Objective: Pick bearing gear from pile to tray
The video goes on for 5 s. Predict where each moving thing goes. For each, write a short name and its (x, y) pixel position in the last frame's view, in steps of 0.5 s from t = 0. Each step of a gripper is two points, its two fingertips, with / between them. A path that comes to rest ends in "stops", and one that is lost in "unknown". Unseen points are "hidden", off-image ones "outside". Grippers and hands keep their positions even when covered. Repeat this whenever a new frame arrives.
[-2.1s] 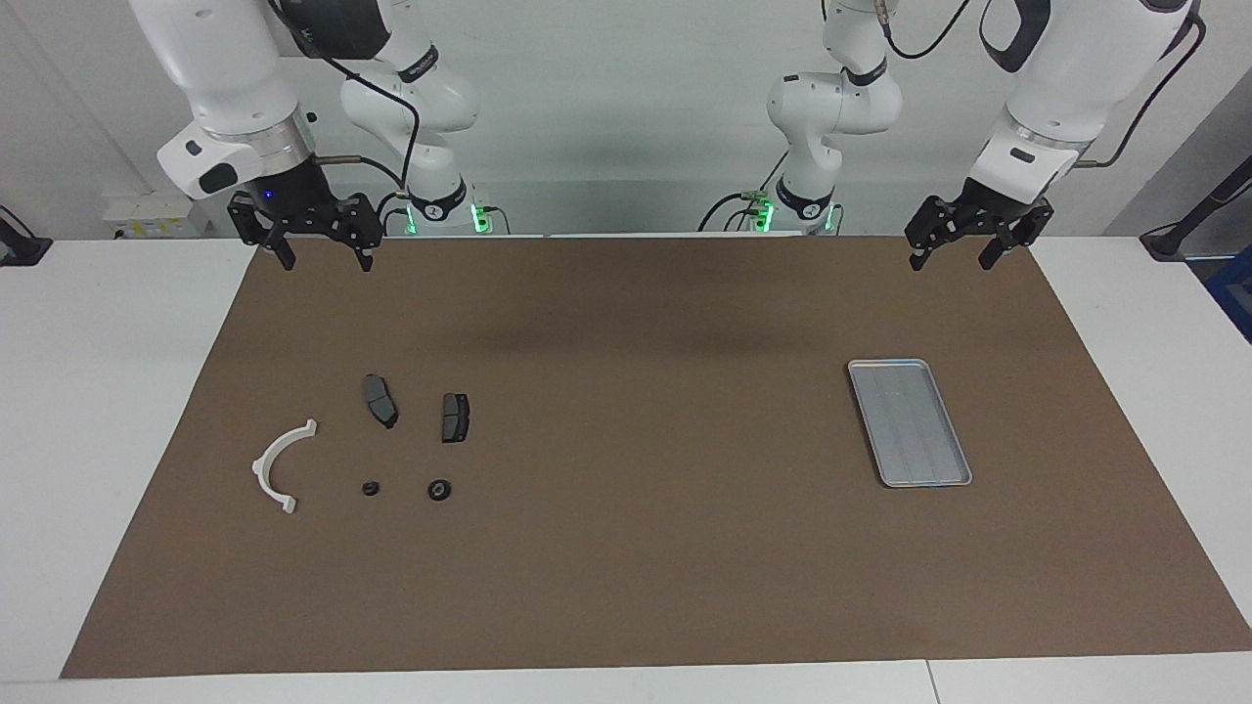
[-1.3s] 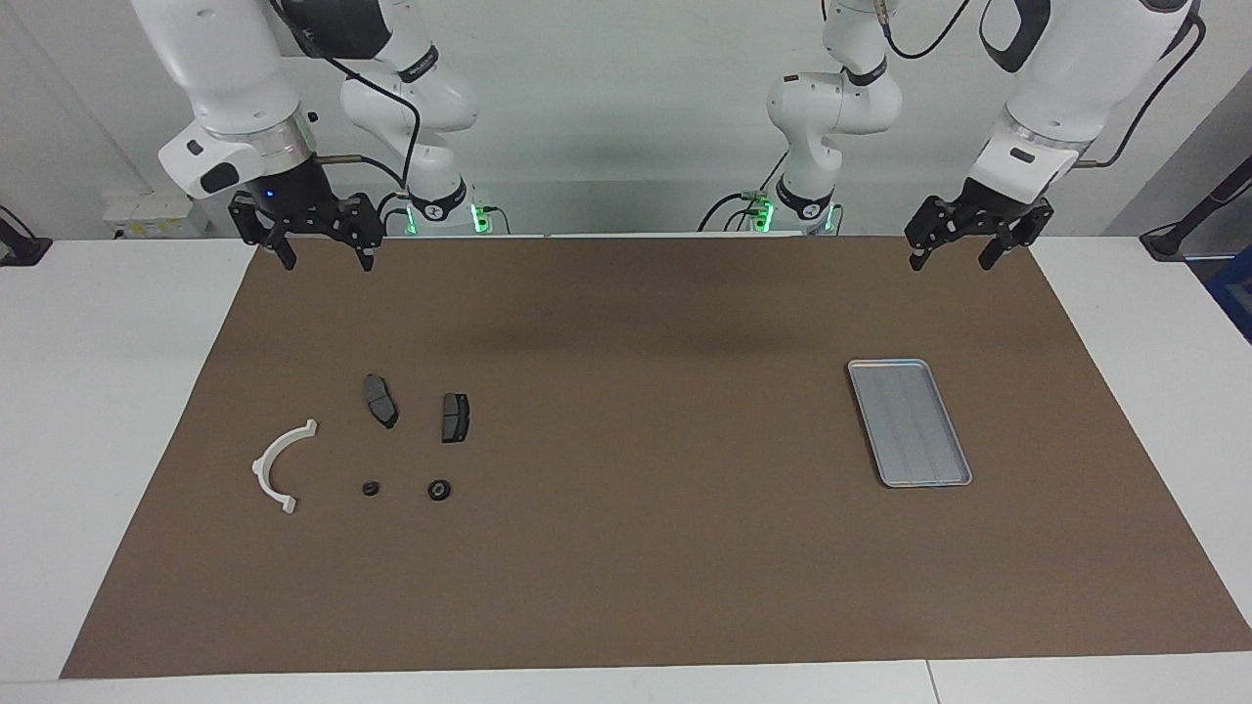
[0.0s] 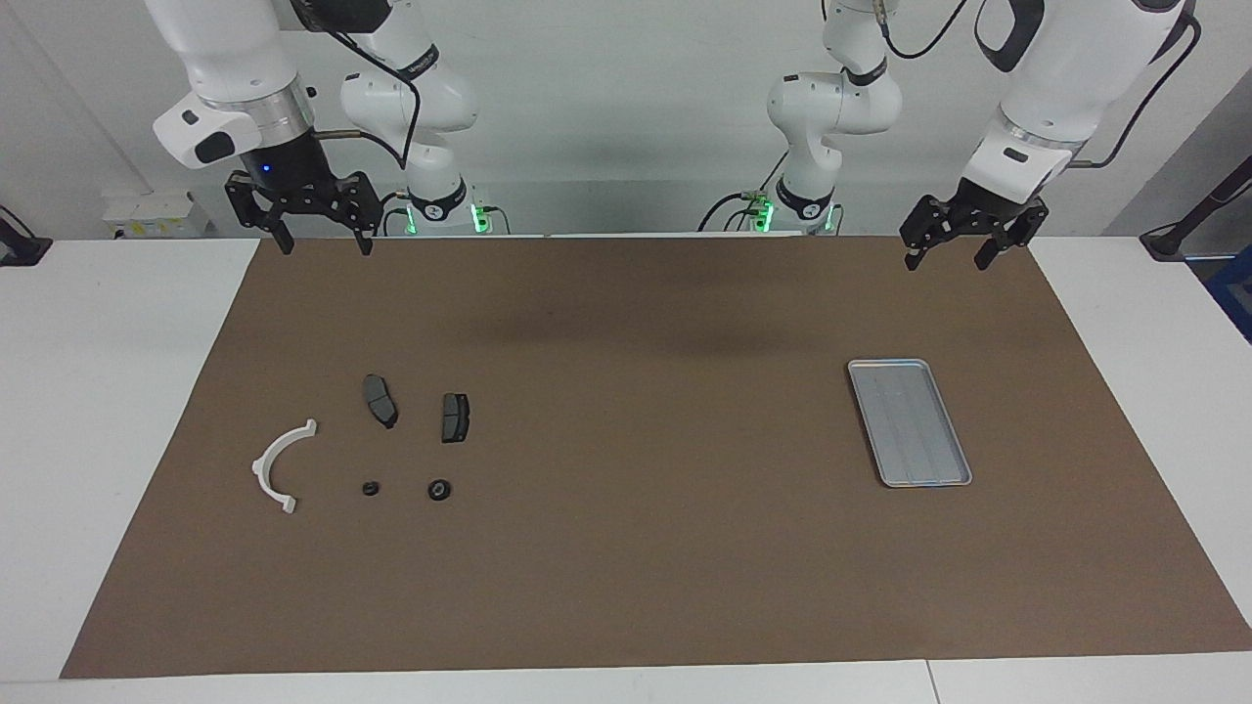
larger black bearing gear: (440, 489) (440, 489) (440, 489) (440, 489) (440, 489) (440, 489) (430, 493) (429, 495) (411, 459) (535, 364) (647, 355)
robot's left gripper: (914, 264)/(978, 263) (919, 265)/(983, 263) (922, 263)/(986, 261) (928, 264)/(989, 258) (915, 275)/(975, 269) (911, 279)/(971, 274) (911, 280)/(970, 274) (916, 283)/(975, 278) (939, 290)/(998, 283) (943, 335)/(1004, 329) (921, 350)/(981, 343)
robot's right gripper: (296, 256)/(368, 256) (331, 339)/(396, 341) (401, 439)/(458, 442) (404, 477)/(459, 481) (402, 473)/(456, 480) (408, 477)/(457, 486) (423, 485)/(443, 489) (423, 486)/(442, 489) (404, 434)/(426, 436) (560, 333)/(581, 341) (654, 344)/(670, 354)

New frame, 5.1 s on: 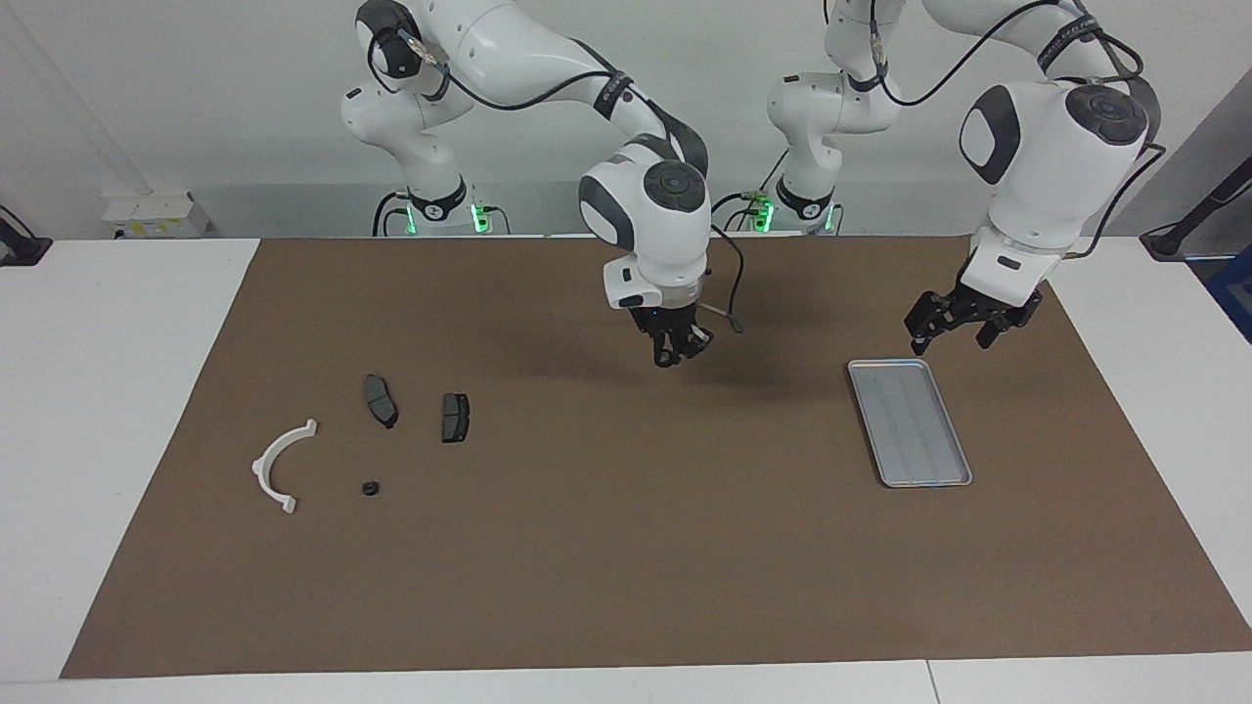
larger black bearing gear: (665, 358) (677, 392) (675, 399) (675, 399) hidden hidden hidden (675, 399) (675, 399) (705, 403) (816, 395)
smaller black bearing gear: (370, 487) (370, 487) (370, 487) (370, 487) (370, 487) (370, 487) (370, 487) (372, 488) (375, 490) (375, 455) (433, 402)
robot's left gripper: (921, 350)/(981, 343) (901, 352)/(961, 345) (895, 355)/(954, 347) (812, 377)/(868, 364) (676, 414)/(726, 401) (663, 416)/(712, 403) (658, 417)/(706, 405) (650, 409)/(698, 399) (650, 406)/(698, 396) (665, 406)/(683, 402) (791, 395)/(811, 391)
robot's right gripper: (659, 351)/(675, 361) (672, 393)/(687, 402) (659, 383)/(691, 404) (544, 390)/(596, 417) (371, 447)/(430, 456) (340, 473)/(395, 485) (338, 486)/(390, 499) (356, 490)/(386, 497) (368, 492)/(381, 496) (350, 466)/(365, 469) (403, 397)/(419, 400)

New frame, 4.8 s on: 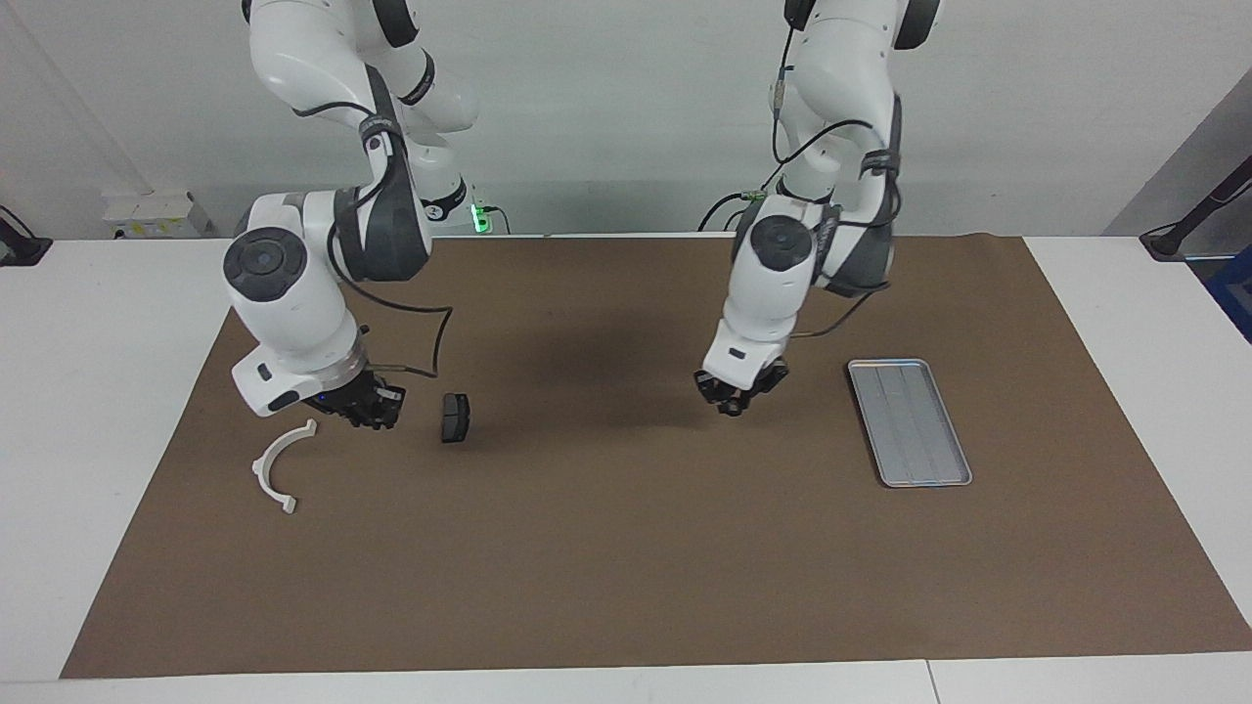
larger black bearing gear: (732, 407) (958, 374) (930, 381) (913, 380) (901, 385) stops
smaller black bearing gear: (374, 422) (534, 368) (647, 372) (676, 404) stops
robot's left gripper: (705, 412)/(724, 408) (948, 371)/(970, 371) (926, 384)/(946, 386) (907, 382)/(926, 384) (893, 388)/(911, 389) (885, 387)/(903, 388) (874, 384)/(915, 386) (819, 366)/(876, 363) (679, 372)/(733, 367) (664, 409)/(716, 402) (651, 408)/(701, 402)
robot's right gripper: (360, 422)/(376, 424) (520, 363)/(535, 368) (635, 367)/(647, 373) (666, 405)/(676, 411) (660, 406)/(678, 417) (610, 409)/(653, 438) (470, 432)/(528, 447) (369, 450)/(433, 450) (330, 398)/(398, 398) (307, 268)/(380, 268) (316, 260)/(387, 259)

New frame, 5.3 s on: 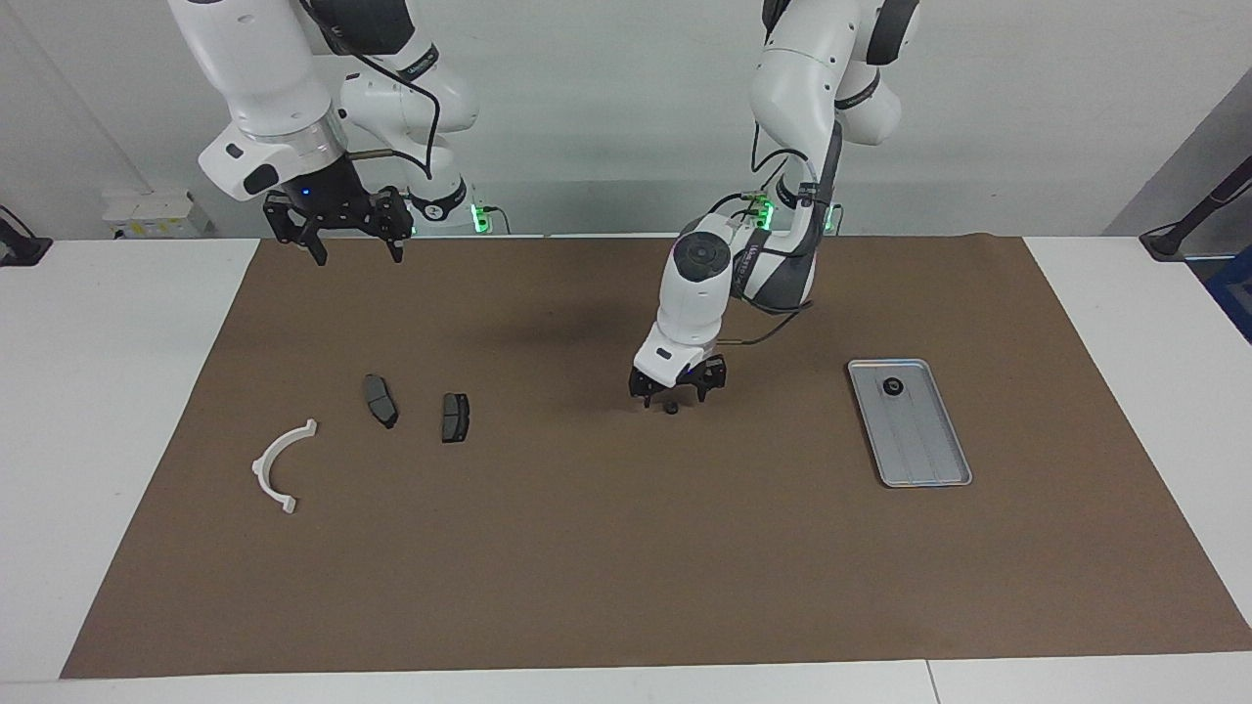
smaller black bearing gear: (671, 407) (671, 407) (676, 407) (723, 408) (921, 398) (921, 429) stops
robot's left gripper: (647, 406)/(697, 400) (653, 408)/(694, 403) (662, 407)/(674, 404) (743, 403)/(756, 401) (942, 395)/(956, 395) (915, 428)/(928, 429) (909, 433)/(921, 434) (918, 404)/(965, 405) (1006, 343)/(1056, 326) (975, 261)/(1034, 250) (943, 251)/(1005, 244)

